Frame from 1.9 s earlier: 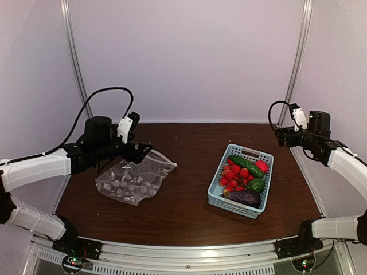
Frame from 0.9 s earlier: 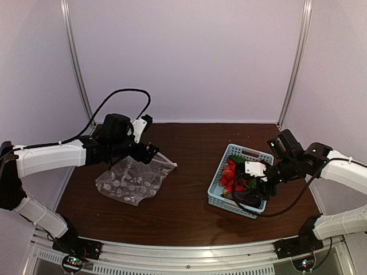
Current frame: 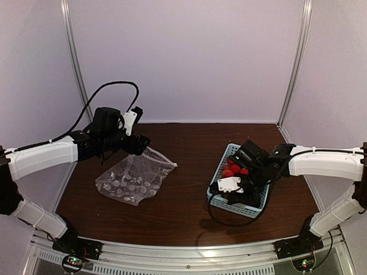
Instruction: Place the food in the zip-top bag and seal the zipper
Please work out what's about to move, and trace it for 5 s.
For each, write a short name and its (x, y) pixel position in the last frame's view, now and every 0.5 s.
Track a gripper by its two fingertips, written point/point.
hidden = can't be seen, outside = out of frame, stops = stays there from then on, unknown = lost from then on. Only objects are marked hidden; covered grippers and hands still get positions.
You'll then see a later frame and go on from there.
clear zip-top bag: (135, 176) (135, 176) (135, 176) (135, 176) (135, 176) (135, 176) (135, 176) (138, 174) (148, 173) (155, 169) (156, 167)
light blue plastic basket: (240, 180) (240, 180) (235, 180) (223, 178) (225, 160) stops
bunch of red lychees: (235, 178) (234, 179) (227, 179) (213, 178) (223, 164) (225, 161) stops
purple eggplant: (243, 198) (242, 198) (241, 198) hidden (242, 171) (246, 166) stops
green cucumber: (247, 166) (244, 165) (234, 164) (212, 160) (217, 149) (216, 146) stops
green avocado: hidden (255, 185) (250, 183) (235, 176) (238, 156) (236, 152) (236, 152) hidden hidden hidden (236, 152)
round red fruit: hidden hidden hidden (226, 157) (223, 143) (218, 140) hidden (218, 140) hidden (218, 140) (218, 140)
red-orange mango: (232, 163) (231, 163) (223, 164) (202, 164) (205, 150) (205, 148) hidden (205, 148) stops
robot's left gripper: (134, 134)/(150, 142) (134, 133)/(150, 141) (135, 133)/(150, 141) (135, 132)/(150, 140) (135, 132)/(150, 140) (133, 134)/(149, 142) (106, 142)/(128, 142) (122, 164)/(136, 162) (144, 157)/(145, 157) (154, 151)/(154, 151) (154, 145)/(154, 145)
robot's right gripper: (229, 203)/(229, 200) (232, 201)/(230, 193) (229, 206)/(227, 195) (228, 205)/(227, 203) (249, 176)/(248, 168) (225, 169)/(226, 156) (195, 159)/(199, 149) (207, 168)/(210, 157) (215, 172)/(218, 160) (219, 169)/(222, 157) (224, 146)/(229, 138)

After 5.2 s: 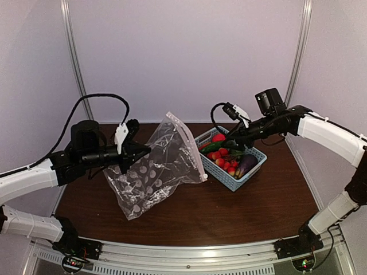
clear zip-top bag: (157, 167) (158, 166) (160, 165) (169, 150) (156, 165) (157, 172) (155, 170) (152, 167) (154, 165) (157, 158) (157, 149)
robot's left gripper: (150, 149)/(150, 149) (152, 151)/(152, 151) (153, 150)/(153, 150) (135, 134)/(145, 149) (121, 116)/(131, 128) (139, 149)/(147, 158) (146, 154)/(155, 161) (147, 150)/(154, 159) (145, 151)/(152, 161) (148, 152)/(148, 152) (152, 140)/(153, 141)
robot's right gripper: (221, 145)/(226, 138) (206, 149)/(210, 147) (198, 157)/(199, 156) (201, 133)/(201, 133) (179, 159)/(179, 159) (180, 165)/(180, 164) (172, 165)/(172, 165) (169, 160)/(169, 159) (169, 158)/(170, 158) (175, 162)/(178, 153) (193, 150)/(193, 135)

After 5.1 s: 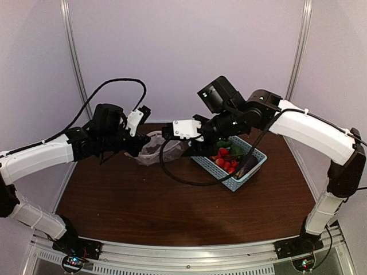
clear zip-top bag: (158, 147) (156, 154) (147, 141) (145, 135) (156, 144) (152, 141) (157, 145) (157, 148) (156, 151) stops
robot's left gripper: (149, 139)/(149, 139) (147, 137)/(147, 137) (140, 136)/(140, 136) (142, 132)/(142, 132) (151, 144)/(151, 144) (151, 139)/(151, 139) (152, 144)/(152, 144) (156, 141)/(167, 143) (158, 148)/(168, 152) (153, 150)/(160, 152) (153, 142)/(153, 142)
robot's right gripper: (183, 155)/(182, 140) (164, 153)/(163, 140) (191, 155)/(190, 142) (229, 140)/(234, 134) (182, 149)/(188, 147) (170, 129)/(174, 133) (172, 138)/(175, 140) (173, 148)/(173, 148) (171, 145)/(171, 145) (170, 143)/(170, 143) (179, 147)/(180, 147)

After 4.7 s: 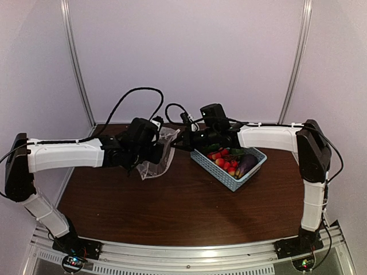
clear zip-top bag: (157, 153) (155, 150) (147, 144) (157, 148) (160, 150) (160, 150) (158, 148) (156, 146) (162, 146) (172, 150) (175, 149)
bunch of red lychees: (225, 161) (225, 161) (225, 161) (225, 161) (224, 161) (222, 160) (232, 153) (235, 146) (211, 137) (192, 139) (193, 144)
green cucumber: (216, 146) (216, 146) (216, 146) (216, 146) (216, 146) (215, 146) (218, 151) (219, 154) stops
robot's left gripper: (157, 146)/(157, 146) (152, 141)/(152, 142) (152, 139)/(152, 139) (162, 144)/(162, 144) (163, 146)/(164, 146) (163, 146)/(164, 146) (163, 145)/(163, 145) (159, 140)/(159, 140) (168, 139)/(168, 139) (182, 141)/(182, 141) (181, 138)/(181, 138)
robot's right gripper: (172, 145)/(172, 146) (177, 146)/(181, 147) (213, 128)/(218, 125) (241, 147)/(246, 144) (241, 154)/(246, 151) (239, 156)/(239, 155) (246, 143)/(246, 142) (254, 132)/(255, 132) (234, 117)/(234, 117) (214, 113)/(214, 112) (213, 125)/(213, 125)

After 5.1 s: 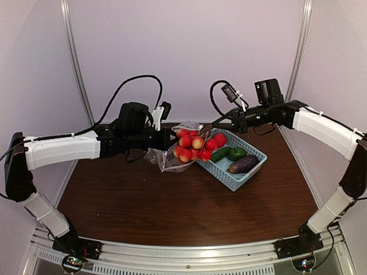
clear zip-top bag: (175, 148) (176, 148) (180, 150) (179, 152) (174, 152) (172, 151) (170, 154) stops
bunch of red lychees: (193, 145) (191, 150) (189, 153) (183, 160) (175, 162) (171, 157) (171, 160) stops
purple eggplant: (243, 165) (243, 165) (243, 165) (243, 165) (243, 165) (243, 165) (243, 165) (243, 165) (242, 165) (241, 164) (236, 151)
robot's left gripper: (179, 137)/(180, 137) (178, 137)/(178, 137) (186, 141)/(186, 141) (185, 140)/(186, 140) (170, 132)/(170, 132) (174, 133)/(174, 133) (179, 147)/(179, 147) (178, 142)/(178, 142) stops
robot's right gripper: (213, 126)/(213, 126) (206, 132)/(206, 132) (194, 133)/(194, 133) (195, 138)/(198, 136) (215, 116)/(222, 109) (229, 138)/(237, 132) (235, 151)/(244, 143) (245, 160)/(247, 149) (249, 167)/(248, 155) (246, 167)/(246, 156) (244, 157)/(245, 146)

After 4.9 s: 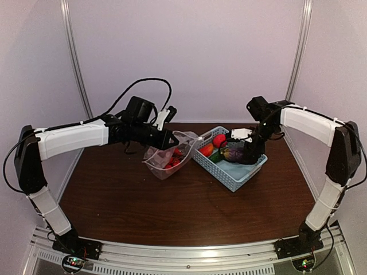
clear zip-top bag: (170, 155) (170, 154) (168, 154) (166, 152) (165, 151) (165, 150) (164, 149) (164, 148) (164, 148) (163, 140) (160, 145)
bunch of red lychees: (170, 160) (170, 160) (170, 161) (168, 162) (166, 164) (165, 164) (164, 161) (164, 161) (164, 162) (163, 161) (161, 154)
purple eggplant: (238, 154) (224, 131) (177, 132) (171, 138) (166, 144) (168, 143) (166, 159) (166, 160) (166, 159) (166, 148) (159, 154)
robot's left gripper: (178, 143)/(178, 143) (176, 141)/(176, 141) (178, 139)/(178, 139) (174, 134)/(174, 134) (170, 127)/(170, 127) (169, 126)/(169, 126) (167, 125)/(167, 125) (168, 126)/(168, 126) (168, 126)/(168, 126) (156, 108)/(156, 108) (159, 118)/(159, 118)
robot's right gripper: (245, 159)/(246, 148) (229, 136)/(230, 126) (187, 136)/(187, 125) (173, 145)/(173, 132) (173, 151)/(174, 138) (176, 149)/(181, 136) (179, 153)/(182, 136) (180, 164)/(177, 146) (170, 148)/(170, 147) (166, 130)/(166, 129) (175, 145)/(177, 131)

